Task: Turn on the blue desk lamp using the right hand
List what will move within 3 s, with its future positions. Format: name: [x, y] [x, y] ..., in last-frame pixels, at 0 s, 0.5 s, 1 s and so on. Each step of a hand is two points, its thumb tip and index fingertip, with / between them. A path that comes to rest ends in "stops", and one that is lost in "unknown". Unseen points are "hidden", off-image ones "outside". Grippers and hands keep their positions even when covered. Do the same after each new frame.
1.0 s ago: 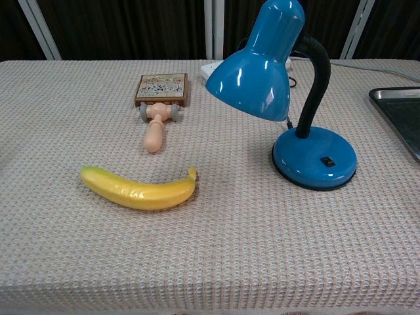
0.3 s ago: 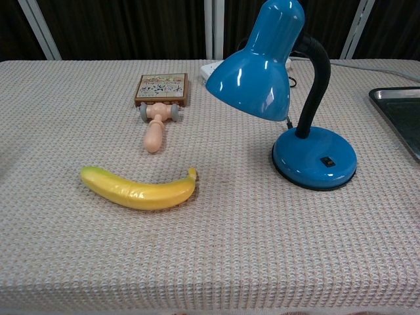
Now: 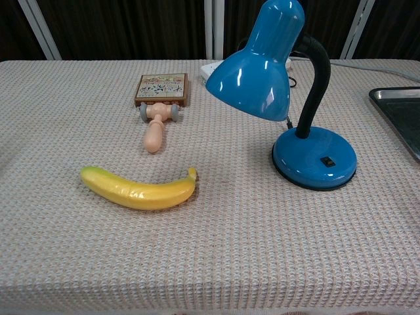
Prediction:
right robot hand: outside outside [416, 200]/[365, 132] [388, 209]/[337, 154] [383, 216]/[329, 159] [386, 222]/[330, 164] outside

